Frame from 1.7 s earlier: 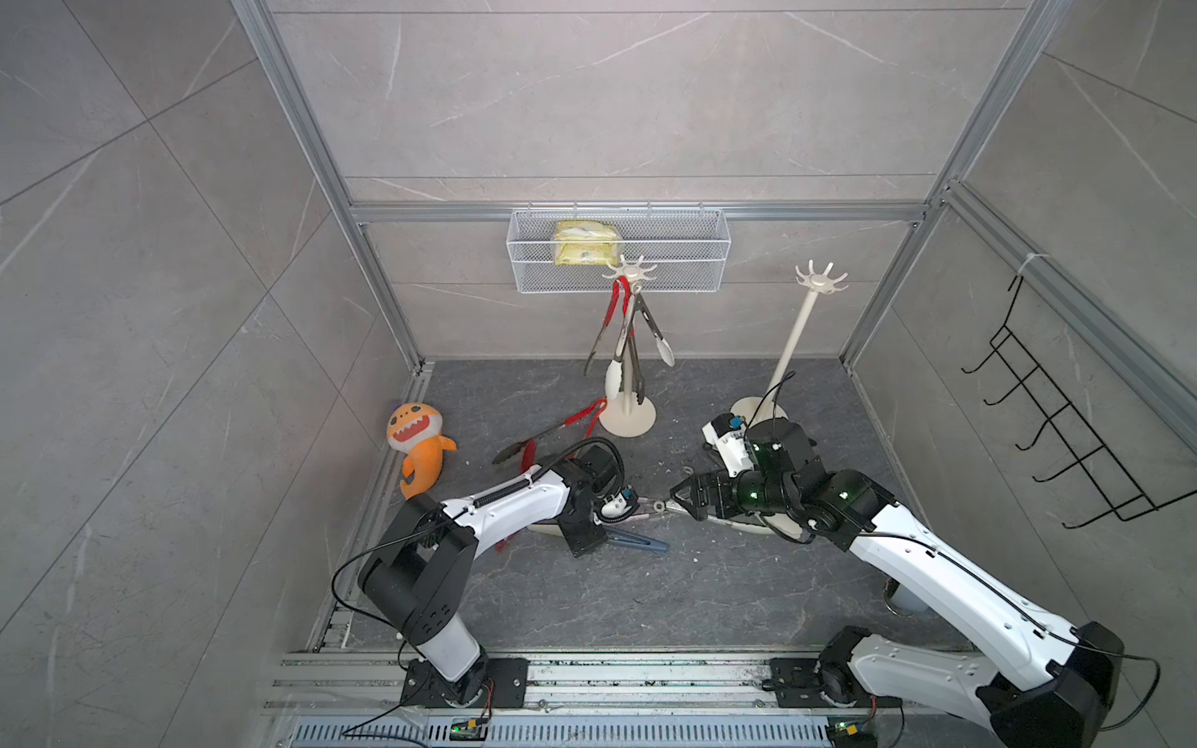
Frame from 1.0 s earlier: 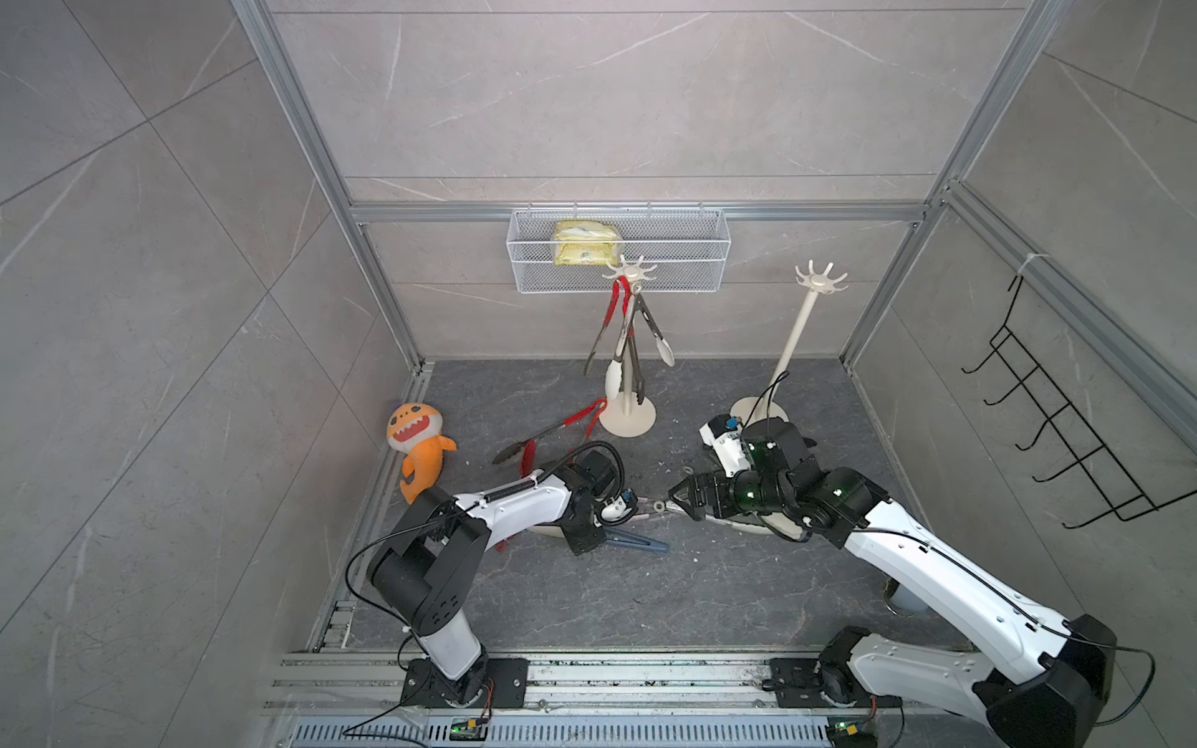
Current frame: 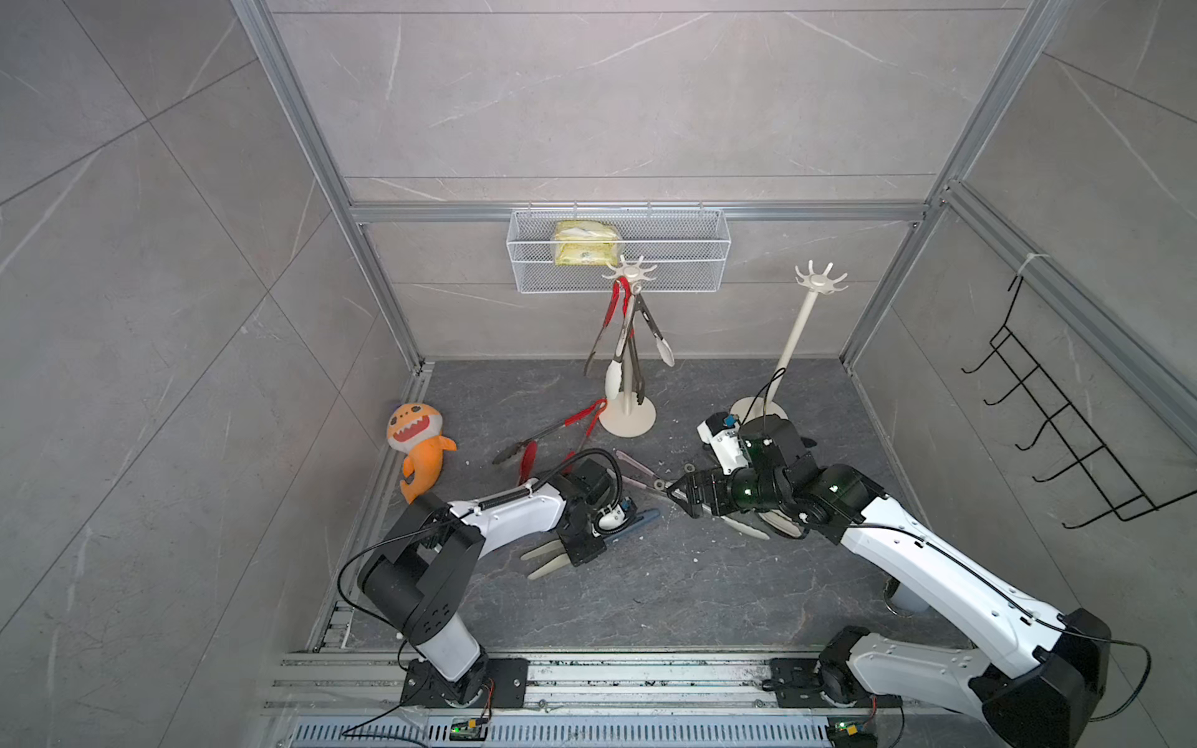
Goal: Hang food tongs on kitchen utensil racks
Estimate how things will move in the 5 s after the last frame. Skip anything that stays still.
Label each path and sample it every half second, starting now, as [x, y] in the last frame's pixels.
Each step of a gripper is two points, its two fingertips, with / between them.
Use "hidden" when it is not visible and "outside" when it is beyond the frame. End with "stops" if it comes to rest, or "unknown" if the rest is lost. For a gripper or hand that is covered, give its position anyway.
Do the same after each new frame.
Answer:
blue tongs with cream tips: [589, 539] [595, 521] [594, 486] [576, 403] [556, 341] [564, 326] [578, 322] [590, 320] [595, 330] stops
robot's left gripper: [589, 552]/[591, 555] [593, 537]/[595, 540] [592, 507]/[594, 510] [570, 417]/[573, 419] [559, 354]/[561, 355] [570, 344]/[572, 345] [591, 336]/[593, 337] [596, 333]/[597, 335] [602, 345]/[603, 346] [598, 350]/[600, 352] [593, 354]/[598, 360]
robot's right gripper: [669, 492]/[707, 482] [667, 480]/[706, 469] [664, 455]/[702, 443] [651, 423]/[691, 413] [645, 415]/[684, 404] [648, 419]/[687, 409] [652, 430]/[691, 419] [654, 434]/[694, 423] stops

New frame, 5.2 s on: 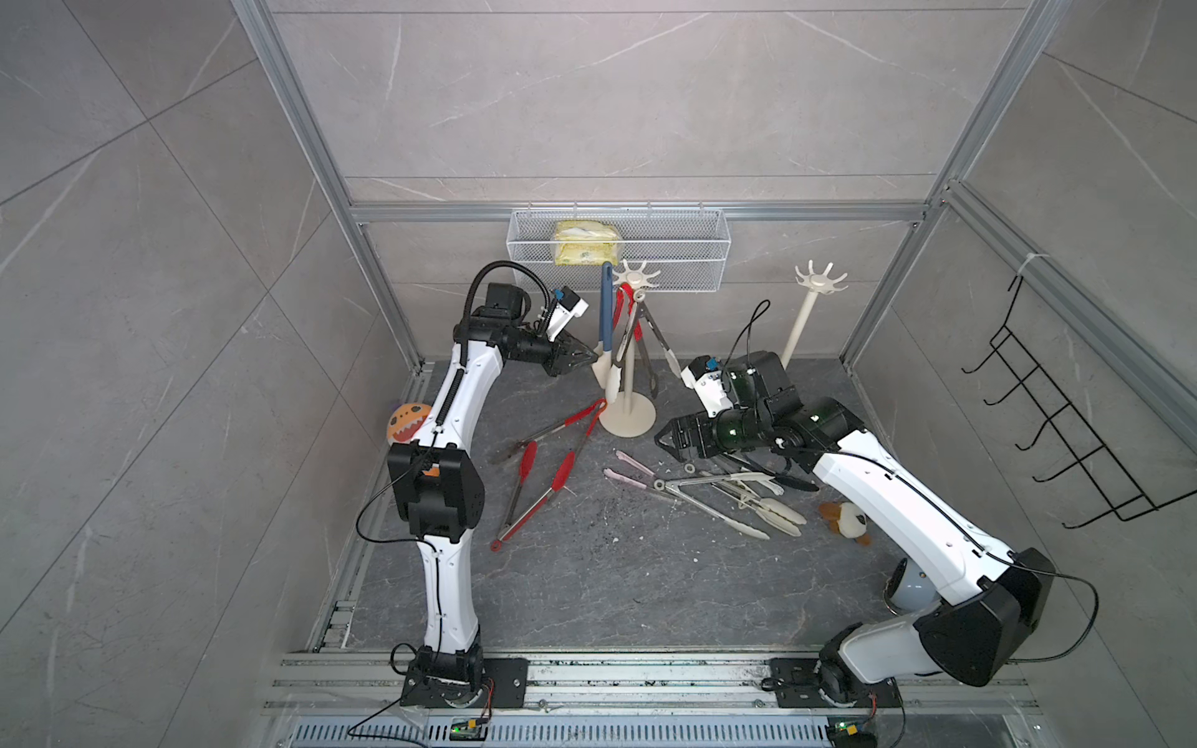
robot's left gripper: [593, 353]/[598, 359] [590, 319]/[597, 326] [584, 282]/[595, 290] [585, 268]/[597, 276] [598, 256]/[610, 265] [591, 267]/[600, 272] [593, 269]/[597, 272] [605, 271]/[609, 274] [607, 276]/[611, 278] [595, 272]/[610, 281] [557, 276]/[589, 294]

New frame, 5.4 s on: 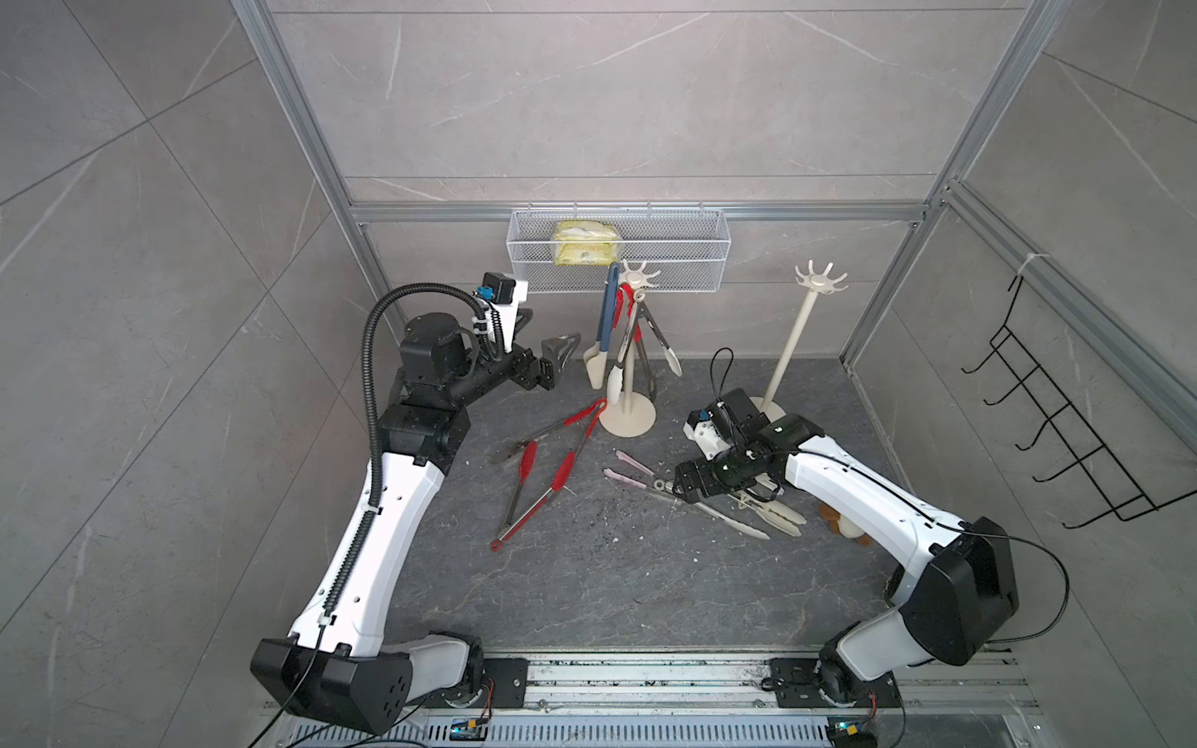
cream tongs with ring: [718, 499] [718, 499] [718, 499] [718, 501] [717, 503] [716, 501] [712, 486] [704, 463] [701, 429] [704, 388] [697, 362]
robot's left gripper: [532, 313]/[578, 336] [516, 367]/[564, 389] [508, 408]/[556, 427] [505, 417]/[554, 435] [508, 424]/[556, 441] [515, 423]/[560, 439] stops
robot's right gripper: [675, 492]/[715, 481] [695, 516]/[726, 500] [695, 513]/[716, 499] [695, 511]/[705, 503] [692, 508]/[695, 505] [690, 502]/[694, 499] [685, 487]/[689, 484] [675, 459]/[679, 456] [684, 421]/[689, 418] [686, 380]/[690, 378] [678, 354]/[683, 353]

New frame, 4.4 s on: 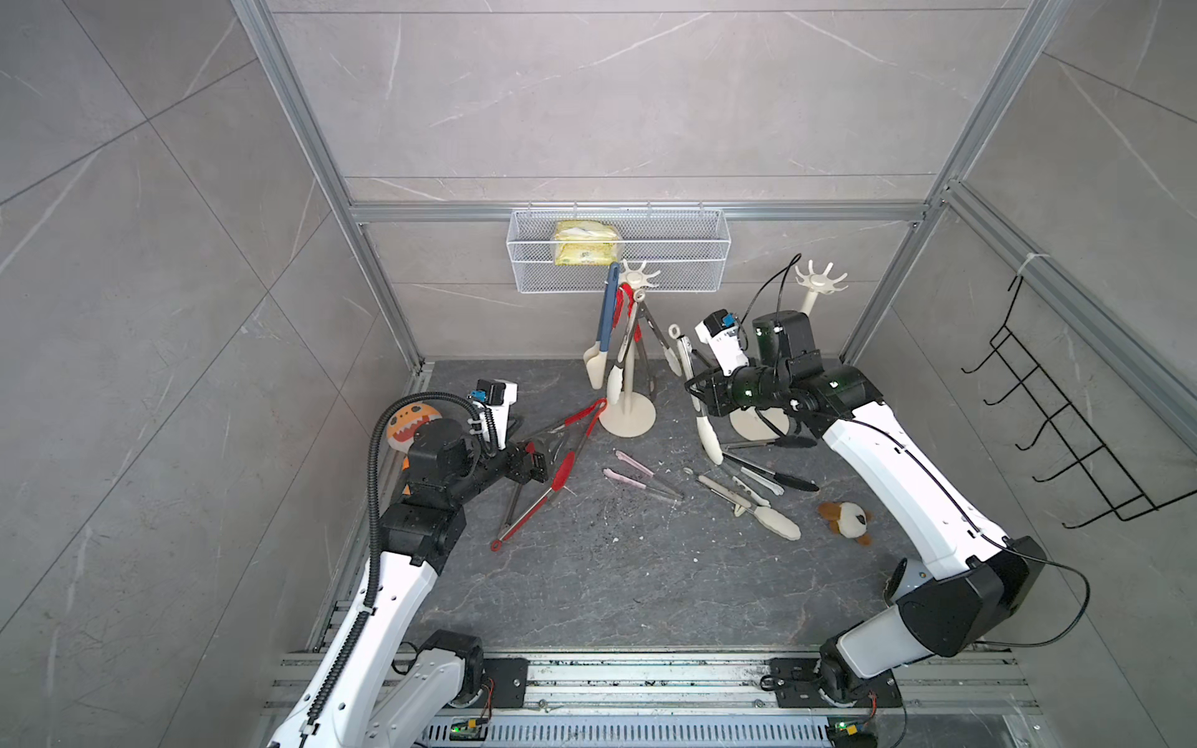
cream tongs with ring: [705, 393] [698, 367] [692, 350] [687, 346] [681, 348] [679, 348] [658, 342] stops
robot's right gripper: [687, 387]/[692, 385] [681, 359]/[685, 358] [671, 339]/[674, 338] [665, 338]/[669, 337] [661, 341]/[664, 341] [660, 342]/[663, 341] [663, 350]/[676, 347] [679, 391]/[702, 387] [685, 424]/[713, 419] [704, 466]/[737, 463] [717, 482]/[748, 479]

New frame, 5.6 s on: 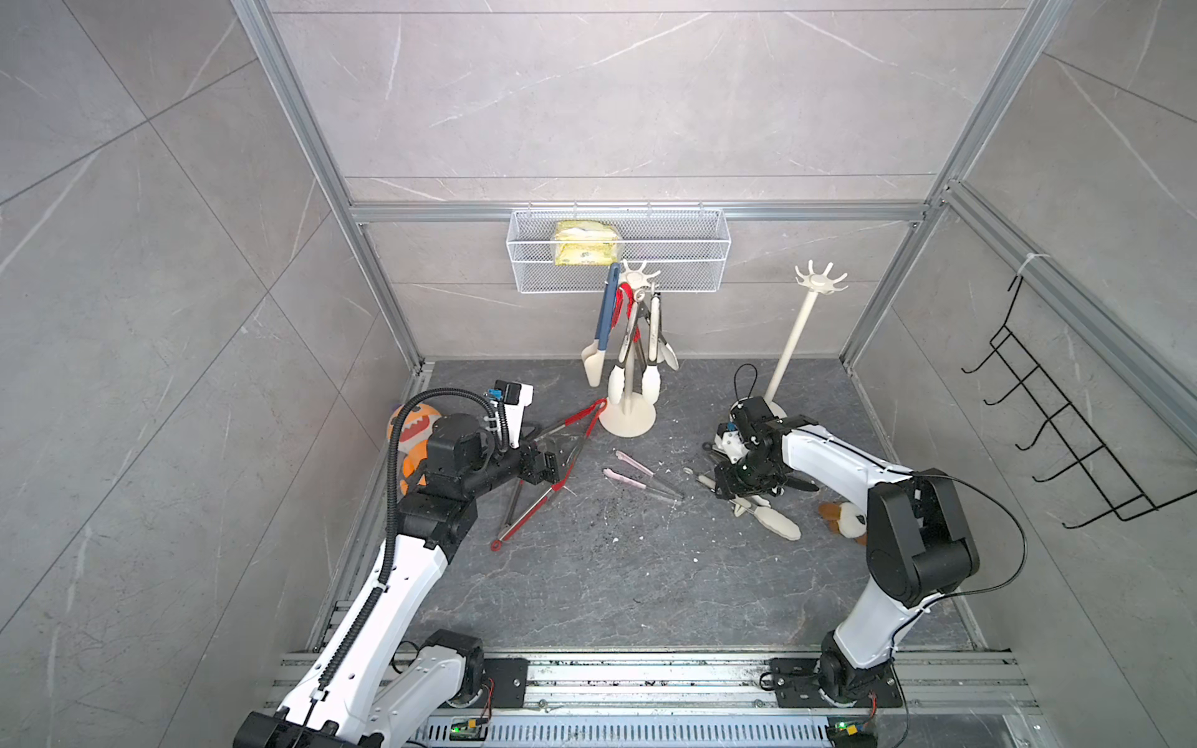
steel tongs with cream tips: [746, 505] [746, 505] [744, 507] [732, 512] [702, 515] [656, 534] [651, 551] [658, 547] stops
robot's left gripper: [544, 425]/[582, 438] [541, 428]/[580, 440] [541, 432]/[580, 444] [540, 435]/[579, 446] [540, 435]/[579, 446] [539, 438]/[578, 450] [535, 444]/[575, 456] stops
robot's right gripper: [717, 496]/[739, 492] [718, 495]/[734, 491] [717, 496]/[729, 491] [715, 492]/[722, 489] [687, 483]/[693, 482] [630, 517]/[635, 516] [629, 531]/[641, 527] [642, 526]/[657, 520] [646, 516]/[662, 507] [636, 535]/[648, 526] [638, 540]/[649, 531]

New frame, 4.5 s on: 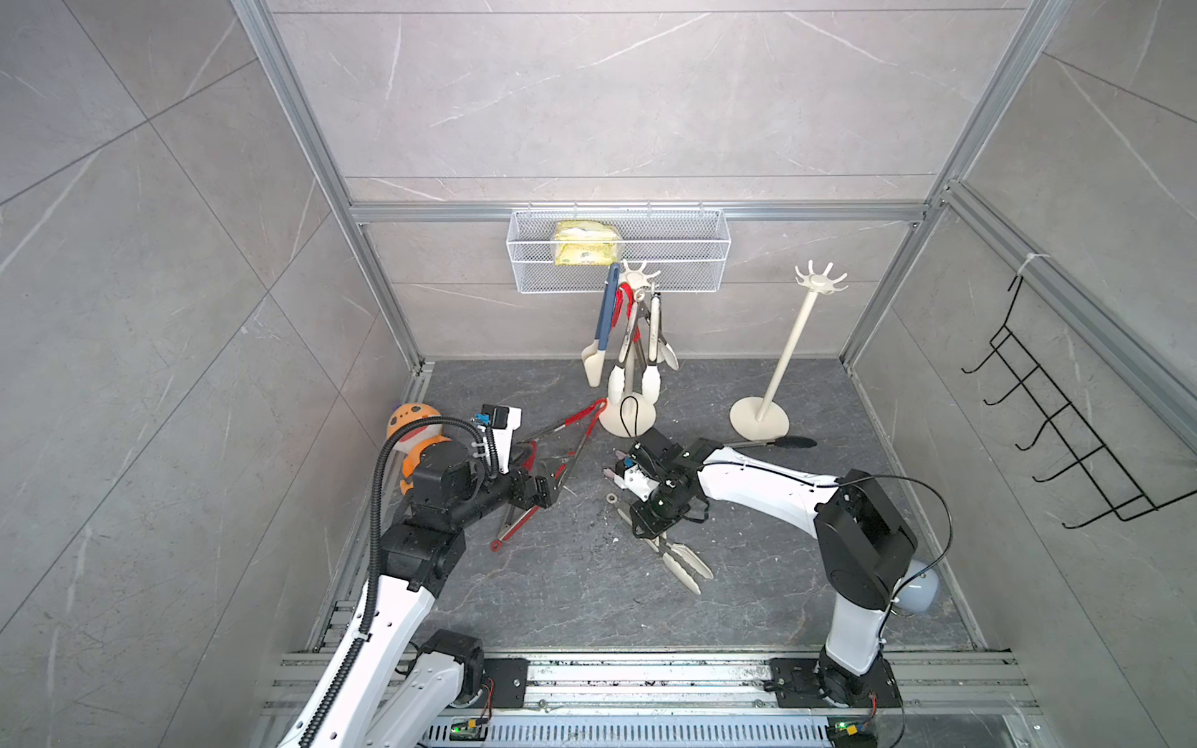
steel tongs with cream tips: [662, 546] [662, 546] [662, 546] [662, 546] [662, 544] [662, 521] [673, 451] [695, 399] [697, 343] stops
robot's right gripper: [636, 535]/[648, 526] [638, 540]/[649, 531] [641, 540]/[652, 530] [646, 547]/[655, 539] [648, 545]/[651, 542] [643, 531]/[646, 527] [658, 452]/[662, 449] [685, 398]/[689, 395] [685, 339]/[689, 338] [680, 347]/[684, 345] [680, 349]/[685, 347]

